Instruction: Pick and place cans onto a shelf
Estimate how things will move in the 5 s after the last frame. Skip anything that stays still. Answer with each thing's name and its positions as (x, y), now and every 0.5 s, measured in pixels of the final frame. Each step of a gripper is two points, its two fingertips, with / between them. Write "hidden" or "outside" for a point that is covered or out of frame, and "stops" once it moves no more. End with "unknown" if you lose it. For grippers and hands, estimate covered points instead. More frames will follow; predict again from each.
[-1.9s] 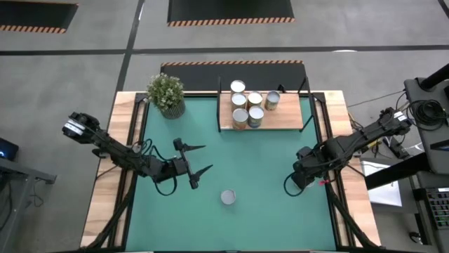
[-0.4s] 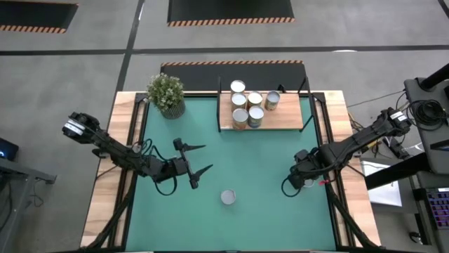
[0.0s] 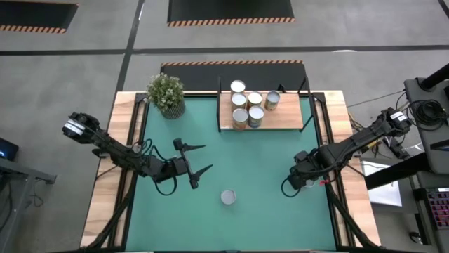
tin can with silver lid: (308, 181) (297, 169) (285, 141) (281, 125) (276, 119) (274, 119) stops
robot's right gripper: (300, 183)/(311, 178) (287, 172)/(297, 167) (276, 146)/(285, 137) (275, 125)/(283, 116) (271, 121)/(279, 113) (268, 121)/(276, 111) (268, 119)/(276, 109) (272, 115)/(280, 106) (274, 114)/(274, 114) stops

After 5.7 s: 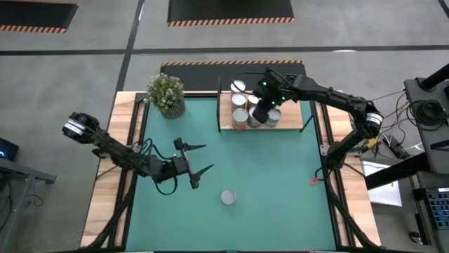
robot's left gripper: (206, 146)/(213, 163) (215, 149)/(219, 161) (226, 148)/(226, 149) (240, 142)/(240, 142) (240, 134)/(240, 134) (242, 130)/(242, 130) (242, 127)/(242, 127) (243, 126)/(243, 126) (242, 125)/(242, 125) (243, 128)/(243, 128) (243, 136)/(243, 136)
robot's right gripper: (257, 107)/(257, 107) (249, 114)/(249, 114) (254, 122)/(254, 122) (262, 124)/(262, 124) stops

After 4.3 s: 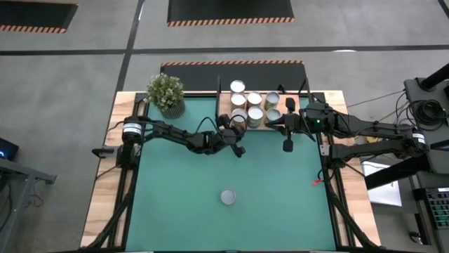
robot's left gripper: (242, 126)/(242, 126) (244, 131)/(244, 131) (229, 140)/(229, 140) (210, 132)/(210, 132) (206, 132)/(206, 132) (206, 132)/(206, 132) (206, 132)/(206, 132) (206, 132)/(206, 132) (211, 137)/(211, 137) (215, 158)/(215, 158) (214, 188)/(214, 188)
robot's right gripper: (265, 125)/(265, 125) (265, 125)/(265, 125) (253, 130)/(253, 130) (244, 135)/(244, 135) (239, 131)/(239, 131) (238, 126)/(238, 126) (238, 124)/(238, 124) (239, 130)/(239, 130) (252, 148)/(252, 148) (259, 158)/(259, 158) (254, 170)/(254, 170)

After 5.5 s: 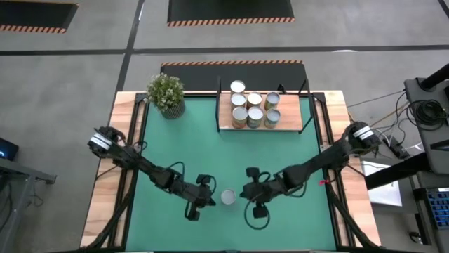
tin can with silver lid: (228, 197) (228, 197) (228, 197) (236, 186) (249, 169) (264, 149) (287, 122) (291, 119) (293, 117) stops
robot's right gripper: (240, 195)/(240, 195) (232, 197)/(232, 195) (229, 204)/(229, 189) (229, 201)/(228, 188) (238, 195)/(238, 181) (261, 154)/(266, 141) (284, 124)/(294, 118) (289, 121)/(300, 117) (288, 120)/(298, 117) (286, 119)/(297, 115) (290, 118)/(300, 112)

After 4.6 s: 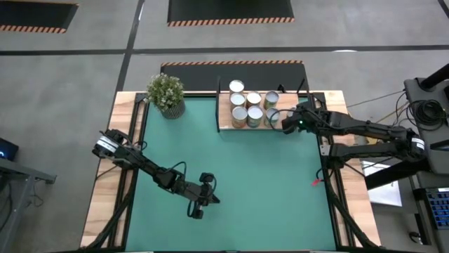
robot's right gripper: (288, 118)/(299, 115) (290, 118)/(300, 112) (293, 123)/(296, 112) (288, 126)/(291, 115) (286, 126)/(290, 115) (286, 124)/(292, 111) (283, 120)/(289, 108) (295, 117)/(296, 117) stops

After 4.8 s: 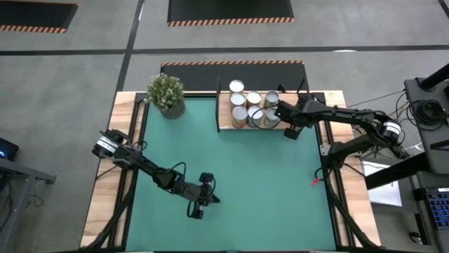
robot's right gripper: (295, 118)/(295, 118) (294, 118)/(294, 118) (290, 121)/(290, 121) (282, 130)/(282, 130) (273, 131)/(273, 131) (286, 129)/(286, 129) (296, 124)/(296, 124) (300, 126)/(300, 126) (294, 122)/(294, 122) stops

